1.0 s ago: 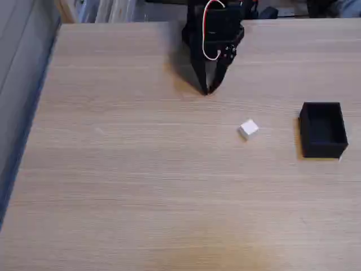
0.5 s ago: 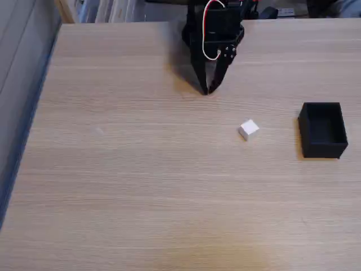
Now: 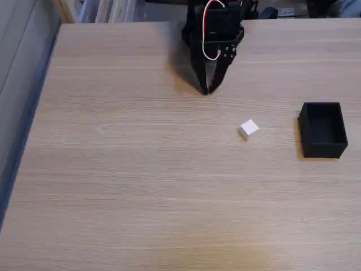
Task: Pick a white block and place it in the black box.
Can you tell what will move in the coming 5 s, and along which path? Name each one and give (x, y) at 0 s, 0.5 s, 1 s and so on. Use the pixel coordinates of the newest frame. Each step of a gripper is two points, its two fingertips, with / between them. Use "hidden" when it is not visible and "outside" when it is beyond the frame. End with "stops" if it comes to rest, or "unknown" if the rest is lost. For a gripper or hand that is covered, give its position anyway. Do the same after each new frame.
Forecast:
gripper: (209, 92)/(209, 92) (209, 92)/(209, 92) (209, 92)/(209, 92) (209, 90)/(209, 90) (218, 84)/(231, 82) (224, 95)/(243, 89) (232, 108)/(253, 102) (239, 120)/(260, 114) (242, 130)/(263, 124) (239, 139)/(261, 133) (240, 138)/(252, 135)

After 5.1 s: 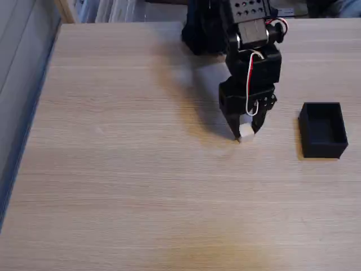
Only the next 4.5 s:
white block: (246, 133) (248, 131) (278, 114) (308, 98) (327, 103) (332, 120) (325, 134) stops
gripper: (240, 138)/(249, 136) (241, 137)/(251, 135) (261, 119)/(270, 116) (300, 104)/(310, 99) (324, 110)/(333, 106) (327, 118)/(345, 111) (313, 111)/(316, 110) (265, 104)/(265, 104) (225, 107)/(225, 107) (219, 92)/(219, 92)

